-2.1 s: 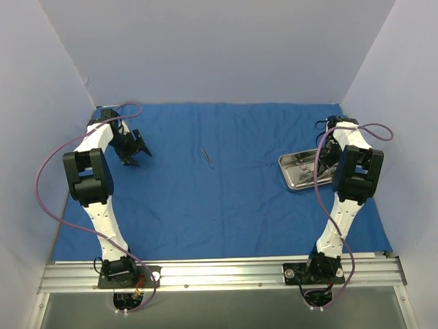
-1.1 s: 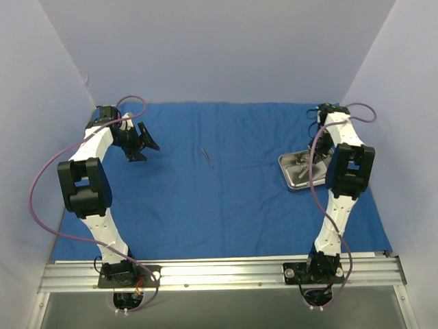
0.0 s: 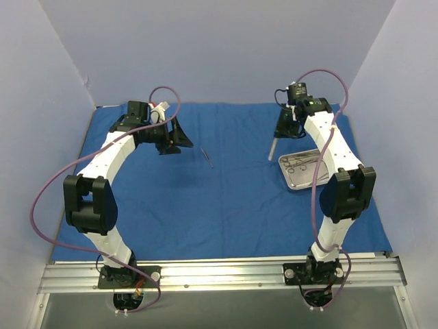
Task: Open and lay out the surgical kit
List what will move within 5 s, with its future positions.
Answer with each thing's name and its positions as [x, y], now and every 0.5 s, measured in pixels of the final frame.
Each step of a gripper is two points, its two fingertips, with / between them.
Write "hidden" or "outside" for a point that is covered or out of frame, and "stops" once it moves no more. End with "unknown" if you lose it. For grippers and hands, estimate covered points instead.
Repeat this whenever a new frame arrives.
short steel tweezers: [274, 146] [239, 152] [231, 154] [229, 155] [218, 153] [205, 154] [200, 161] stops
robot's left gripper: [181, 151]/[193, 144] [208, 153]/[221, 150] [219, 150]/[233, 149] [223, 154]/[232, 153] [228, 151]/[228, 151] [202, 155]/[203, 155] [199, 162]/[199, 162] [198, 165]/[199, 165] [199, 162]/[199, 162] stops
robot's right gripper: [275, 135]/[276, 136] [233, 143]/[234, 143] [231, 141]/[232, 141] [228, 142]/[228, 143] [227, 139]/[236, 142] [273, 138]/[285, 144] [270, 146]/[283, 151] [269, 147]/[282, 152] stops

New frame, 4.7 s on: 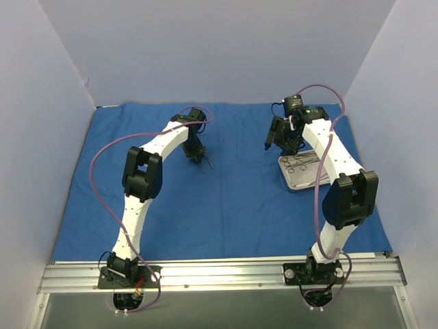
long steel tweezers: [318, 179] [318, 179] [318, 179] [318, 179] [318, 178] [319, 177] [316, 165] [248, 128] [221, 140] [220, 140] [213, 141]
robot's left gripper: [197, 163]/[199, 162] [196, 164]/[202, 160] [174, 162]/[189, 154] [149, 161]/[165, 155] [146, 159]/[161, 154] [147, 158]/[161, 152] [161, 152]/[172, 145] [207, 152]/[213, 145] [221, 142]/[224, 138] [224, 146]/[224, 144] [220, 140]/[220, 140]
robot's right gripper: [267, 149]/[279, 153] [267, 149]/[279, 154] [273, 138]/[285, 144] [320, 158]/[328, 165] [316, 170]/[323, 176] [320, 174]/[321, 175] [317, 163]/[317, 163] [249, 121]/[249, 121] [221, 134]/[221, 134] [219, 134]/[219, 134] [216, 125]/[221, 129]

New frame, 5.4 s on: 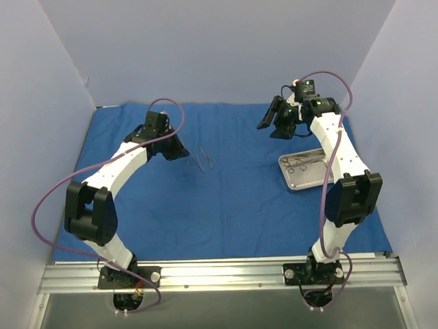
long steel tweezers: [185, 151] [185, 163] [185, 166] stops
robot's left gripper: [188, 154]/[189, 154] [188, 167]/[188, 167] [187, 169]/[188, 168] [188, 171]/[188, 171] [187, 172]/[191, 169] [179, 174]/[195, 165] [161, 158]/[178, 151] [142, 154]/[159, 147] [143, 154]/[158, 147] [135, 158]/[151, 150] [135, 159]/[151, 152]
robot's right gripper: [259, 127]/[269, 134] [267, 137]/[277, 143] [268, 138]/[278, 144] [268, 138]/[278, 144] [267, 138]/[277, 145] [267, 138]/[277, 144] [307, 145]/[316, 153] [315, 165]/[327, 175] [313, 175]/[322, 183] [310, 175]/[315, 180] [309, 165]/[311, 167]

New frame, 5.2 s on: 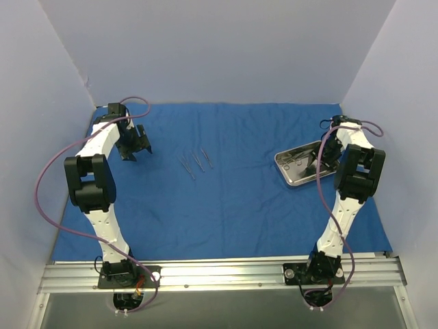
robot's left gripper: [136, 160]/[152, 153] [135, 166]/[149, 157] [135, 168]/[150, 159] [133, 167]/[148, 159] [137, 166]/[152, 158] [137, 167]/[153, 159] [134, 167]/[150, 159] [135, 167]/[150, 159] [133, 168]/[148, 159] stops
robot's right gripper: [309, 167]/[314, 172] [313, 171]/[319, 176] [316, 174]/[323, 179] [310, 180]/[311, 181] [310, 164]/[311, 165] [318, 164]/[323, 169] [314, 173]/[320, 176] [317, 166]/[323, 170] [317, 177]/[322, 181] [313, 180]/[314, 180] [313, 162]/[314, 163]

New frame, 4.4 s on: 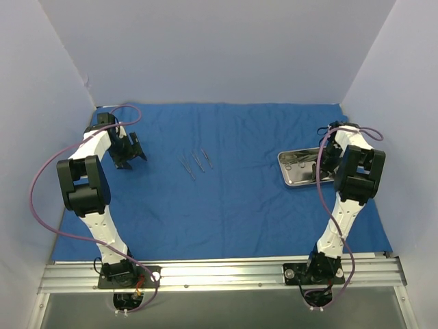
long steel tweezers: [310, 181] [308, 175] [310, 169] [298, 156] [256, 133] [218, 125] [214, 130] [210, 135] [196, 139] [181, 156] [177, 168]
robot's left gripper: [132, 168]/[147, 160] [132, 170]/[147, 161] [139, 164]/[153, 156] [167, 156]/[181, 152] [194, 151]/[200, 146] [203, 148]/[205, 145] [208, 146]/[208, 144] [209, 145]/[209, 145] [194, 146]/[194, 146] [182, 167]/[182, 167] [178, 176]/[178, 176]
robot's right gripper: [313, 180]/[315, 182] [313, 163]/[314, 164] [314, 161]/[314, 161] [313, 151]/[313, 151] [245, 121]/[245, 121] [218, 117]/[218, 117] [212, 125]/[212, 125] [212, 125]/[212, 126] [243, 119]/[256, 126] [256, 149]/[270, 155] [257, 150]/[271, 155]

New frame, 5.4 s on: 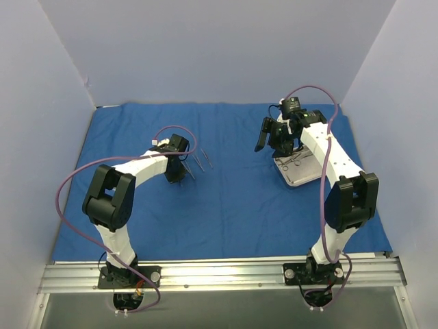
robot's left gripper: [179, 180]/[179, 180] [182, 174]/[182, 174] [180, 176]/[184, 174] [173, 180]/[182, 173] [161, 165]/[176, 160] [159, 154]/[172, 150] [156, 156]/[168, 151] [156, 157]/[168, 151] [153, 159]/[165, 153] [152, 160]/[164, 154] [149, 163]/[161, 156]
robot's right gripper: [257, 150]/[271, 155] [258, 150]/[272, 155] [258, 150]/[272, 155] [260, 149]/[274, 154] [294, 140]/[304, 148] [292, 147]/[299, 152] [293, 144]/[301, 150] [292, 154]/[296, 157] [288, 156]/[293, 159] [287, 157]/[293, 162] [290, 160]/[294, 163]

